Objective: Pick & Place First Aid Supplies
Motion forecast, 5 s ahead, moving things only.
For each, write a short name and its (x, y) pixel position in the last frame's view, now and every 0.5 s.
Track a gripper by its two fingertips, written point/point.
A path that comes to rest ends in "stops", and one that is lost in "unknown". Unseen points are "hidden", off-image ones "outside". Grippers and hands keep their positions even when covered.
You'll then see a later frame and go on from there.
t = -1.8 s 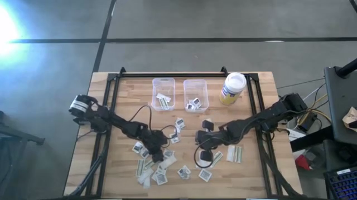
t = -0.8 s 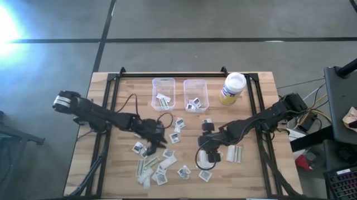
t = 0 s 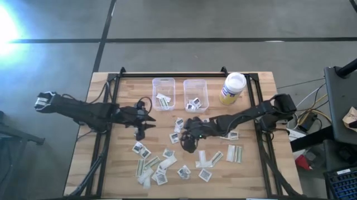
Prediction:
square wipe packet: (175, 138) (175, 138) (175, 138) (175, 138) (175, 138) (175, 138) (176, 138) (176, 134) (186, 114) (193, 101) hidden
robot's left gripper: (155, 120)/(155, 125) (151, 120)/(152, 124) (151, 114)/(152, 118) stops
robot's right gripper: (180, 139)/(182, 135) (180, 135)/(183, 130) (177, 136)/(180, 132) (177, 137)/(180, 133) (178, 138)/(180, 135) (180, 138)/(181, 136) (180, 138)/(180, 138) (179, 134)/(179, 134) (191, 106)/(191, 106) (201, 88)/(201, 88) (200, 93)/(200, 93)

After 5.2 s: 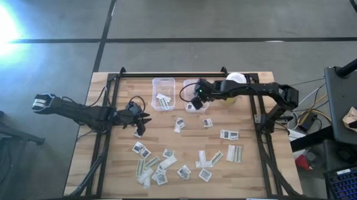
robot's left gripper: (149, 115)/(151, 119) (149, 115)/(151, 119) (149, 115)/(151, 119) (150, 115)/(152, 118) (150, 121)/(151, 125) (153, 132)/(153, 136) (161, 146)/(161, 150) (160, 155)/(162, 162) (163, 158)/(166, 164) (163, 158)/(166, 165) (161, 155)/(163, 161)
robot's right gripper: (201, 97)/(201, 97) (204, 102)/(204, 102) (203, 102)/(203, 102) (200, 102)/(202, 99) (199, 110)/(201, 108) (199, 119)/(200, 117) stops

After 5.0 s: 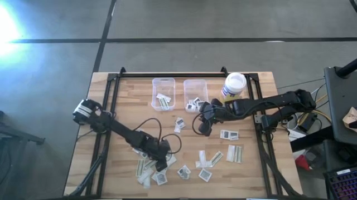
white wrapped bandage: (168, 162) (167, 162) (167, 161) (166, 161) (166, 159) (162, 156) (160, 153) (159, 149) stops
robot's left gripper: (161, 155)/(163, 161) (160, 152)/(162, 157) (163, 153)/(164, 157) (165, 157)/(166, 162) (162, 152)/(162, 156) (160, 143)/(160, 147) (159, 142)/(160, 146) (160, 136)/(161, 143) stops

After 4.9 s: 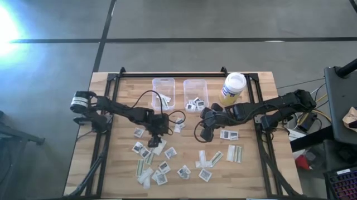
white wrapped bandage: (160, 147) (160, 147) (160, 147) (160, 147) (160, 148) (158, 152) (157, 155) stops
robot's left gripper: (162, 135)/(161, 142) (161, 136)/(160, 143) (160, 138)/(159, 145) (160, 139)/(159, 146) (160, 141)/(159, 143) (158, 144)/(158, 145) (160, 146)/(160, 146) stops
robot's right gripper: (200, 125)/(201, 123) (201, 125)/(201, 123) (200, 125)/(201, 123) (201, 125)/(201, 123) (200, 125)/(201, 123) (200, 125)/(201, 123) (201, 126)/(201, 124) (201, 129)/(202, 128) (197, 142)/(197, 140) (187, 151)/(188, 148) (174, 153)/(175, 147)

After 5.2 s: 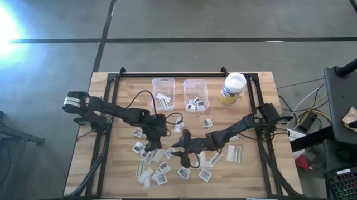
white wrapped bandage: (158, 155) (159, 155) (159, 154) (161, 153) (162, 154) (164, 151) (170, 141) (178, 127) stops
robot's left gripper: (161, 148)/(161, 148) (161, 148)/(161, 148) (162, 148)/(162, 148) (163, 146)/(163, 146) (163, 146)/(163, 146) (161, 144)/(160, 149) (163, 135)/(162, 140) (173, 126)/(173, 132) (176, 124)/(176, 130) (176, 129)/(176, 129) (176, 129)/(176, 129)
robot's right gripper: (171, 153)/(171, 147) (165, 153)/(166, 147) (165, 152)/(166, 147) (164, 150)/(165, 149) (166, 150)/(166, 150) (168, 148)/(168, 148) (174, 139)/(174, 139) (184, 128)/(184, 128) stops

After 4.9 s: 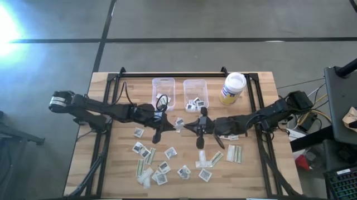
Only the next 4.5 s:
white wrapped bandage: (178, 127) (176, 123) (170, 108) (164, 94) (160, 88) (161, 97) (162, 102) stops
robot's left gripper: (176, 129)/(176, 129) (173, 123)/(173, 123) (167, 94)/(167, 94) (162, 91)/(162, 91) (158, 91)/(158, 91) (158, 91)/(159, 92) (160, 90)/(162, 92) (167, 106)/(168, 109) (167, 126)/(167, 129) (164, 133)/(164, 136)
robot's right gripper: (184, 126)/(184, 126) (190, 126)/(191, 121) (197, 132)/(197, 127) (196, 136)/(197, 132) (196, 136)/(196, 133) (196, 135)/(196, 133) (197, 138)/(197, 136) (199, 145)/(198, 143) (209, 140)/(209, 138) (215, 139)/(215, 137)

